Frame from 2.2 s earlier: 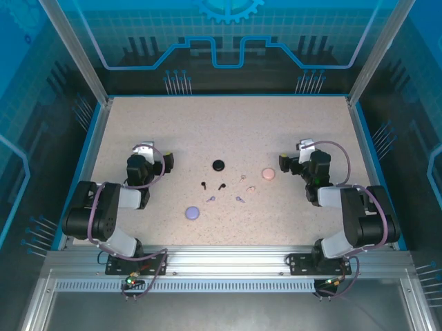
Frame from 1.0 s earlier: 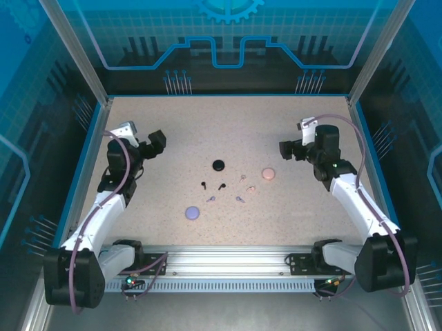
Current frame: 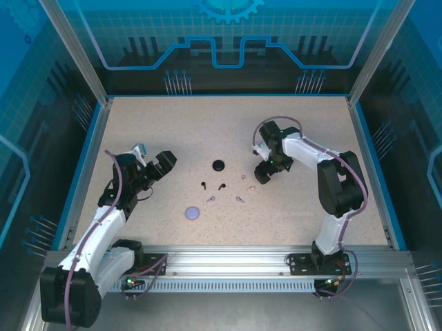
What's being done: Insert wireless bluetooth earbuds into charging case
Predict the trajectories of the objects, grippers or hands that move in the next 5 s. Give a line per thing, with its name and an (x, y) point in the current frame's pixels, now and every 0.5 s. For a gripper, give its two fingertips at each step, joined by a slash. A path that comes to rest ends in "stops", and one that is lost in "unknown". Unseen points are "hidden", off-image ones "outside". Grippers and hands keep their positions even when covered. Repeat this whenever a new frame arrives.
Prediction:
robot's left gripper: (159, 167)/(174, 156) (159, 168)/(174, 156) (160, 169)/(175, 158) (160, 169)/(175, 158) (161, 169)/(176, 158) (161, 169)/(176, 158) (166, 169)/(181, 159) (200, 163)/(212, 159) (224, 169)/(234, 169) (234, 174)/(242, 174) (237, 174)/(242, 174)
robot's right gripper: (263, 179)/(280, 167) (263, 180)/(276, 171) (264, 180)/(276, 172) (262, 179)/(274, 172) (262, 177)/(274, 171) (264, 178)/(275, 172) (265, 176)/(274, 170) (245, 175)/(252, 166) (239, 177)/(245, 166) stops

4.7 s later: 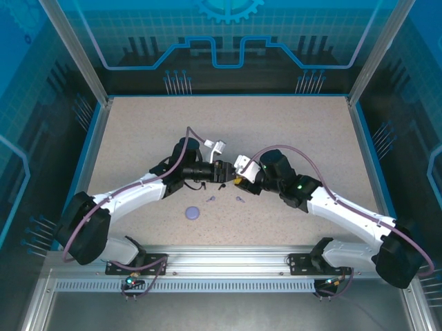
pink round charging case: hidden hidden hidden (235, 168) (224, 158) (224, 159) stops
robot's left gripper: (236, 173)/(242, 173) (237, 174)/(241, 174) (238, 174)/(241, 174) (234, 168)/(236, 169) (223, 157)/(225, 160) (222, 158)/(224, 163) stops
robot's right gripper: (236, 176)/(242, 166) (236, 176)/(242, 166) (236, 177)/(242, 166) (241, 179)/(255, 155) (245, 177)/(256, 153) (232, 161)/(241, 133) (228, 159)/(236, 133) (226, 153)/(236, 128) (224, 148)/(235, 123) (226, 160)/(233, 132) (225, 159)/(232, 134)

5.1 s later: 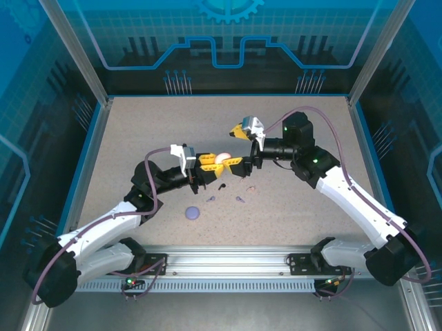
robot's left gripper: (222, 159)/(223, 163) (222, 160)/(224, 165) (219, 160)/(220, 165) (216, 161)/(217, 166) stops
robot's right gripper: (224, 158)/(232, 133) (225, 149)/(235, 125) (244, 142)/(260, 122) (253, 167)/(272, 167) (242, 173)/(256, 173) (237, 176)/(251, 175) (240, 180)/(252, 178) (241, 180)/(252, 179) (242, 180)/(251, 178) (238, 175)/(247, 174) (240, 177)/(246, 176)

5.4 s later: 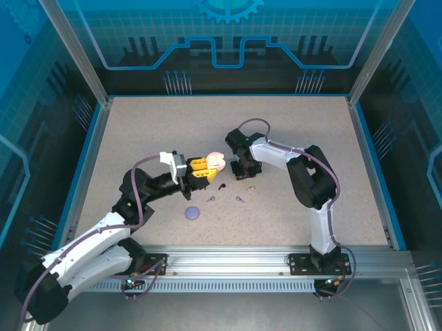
pink round charging case: (215, 162) (215, 164) (220, 165) (224, 166) (224, 167) (224, 167) (224, 167) (224, 167) (224, 166) (220, 164) (219, 165)
pink earbud: (243, 179) hidden hidden (229, 162) (224, 164) (220, 166) (220, 166) hidden (221, 168) (217, 166) (216, 167)
robot's left gripper: (213, 163)/(215, 167) (212, 165)/(214, 169) (218, 166)/(220, 170) (223, 167)/(225, 171) (224, 167)/(225, 171) (224, 168)/(226, 172) (224, 168)/(226, 172) (224, 168)/(226, 172) (223, 167)/(225, 171) (218, 165)/(220, 169) (217, 165)/(219, 170)
robot's right gripper: (241, 177)/(246, 176) (244, 173)/(248, 172) (248, 150)/(253, 149) (236, 157)/(239, 153) (222, 160)/(225, 156) (221, 162)/(224, 157) (221, 162)/(224, 158) (219, 167)/(225, 159) (245, 145)/(269, 133) (254, 171)/(277, 172) (242, 182)/(266, 180)

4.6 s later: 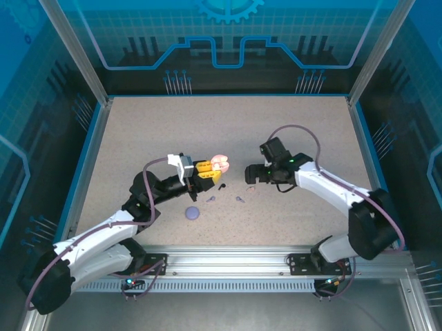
pink round charging case: (220, 164) (219, 165) (219, 165) (219, 165) (219, 165) (219, 165) (218, 164) (218, 164) (218, 164) (225, 162) (231, 158)
pink earbud: (216, 166) (215, 167) (216, 167) (216, 167) (216, 167) (216, 167) (215, 166) (214, 166) (215, 166) (222, 164) (228, 160)
robot's left gripper: (218, 165)/(220, 169) (217, 165)/(219, 170) (217, 165)/(219, 169) (217, 166)/(219, 170) (217, 166)/(219, 170) (217, 166)/(219, 170) (217, 165)/(219, 169) (216, 165)/(218, 169) (216, 165)/(218, 170) (223, 164)/(225, 168) (230, 158)/(233, 161)
robot's right gripper: (251, 175)/(275, 176) (243, 183)/(266, 181) (247, 187)/(270, 184) (248, 189)/(271, 185) (251, 192)/(272, 188) (249, 185)/(262, 182) (249, 189)/(257, 187) (251, 188)/(256, 187) (251, 186)/(255, 186) (258, 161)/(262, 161) (253, 150)/(257, 150)

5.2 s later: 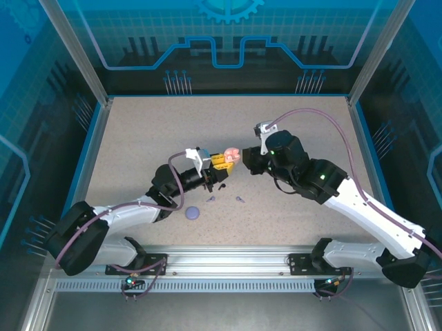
pink round charging case: (232, 157) (233, 157) (233, 157) (232, 156) (231, 155) (231, 154) (230, 155) (231, 157) (233, 161) (244, 157) hidden
robot's left gripper: (231, 157)/(233, 161) (232, 157)/(234, 161) (232, 157)/(234, 160) (232, 157)/(234, 161) (232, 156)/(234, 160) (230, 155)/(232, 159) (230, 155)/(232, 159) (230, 155)/(232, 159) (230, 159)/(233, 163) (242, 157)/(245, 159) (250, 161)/(253, 162)
robot's right gripper: (245, 149)/(250, 148) (237, 148)/(242, 147) (237, 148)/(241, 147) (234, 151)/(243, 149) (246, 144)/(269, 141) (227, 155)/(241, 150) (223, 152)/(232, 146) (231, 150)/(246, 143) (259, 173)/(284, 171) (273, 176)/(299, 175) (276, 177)/(303, 177)

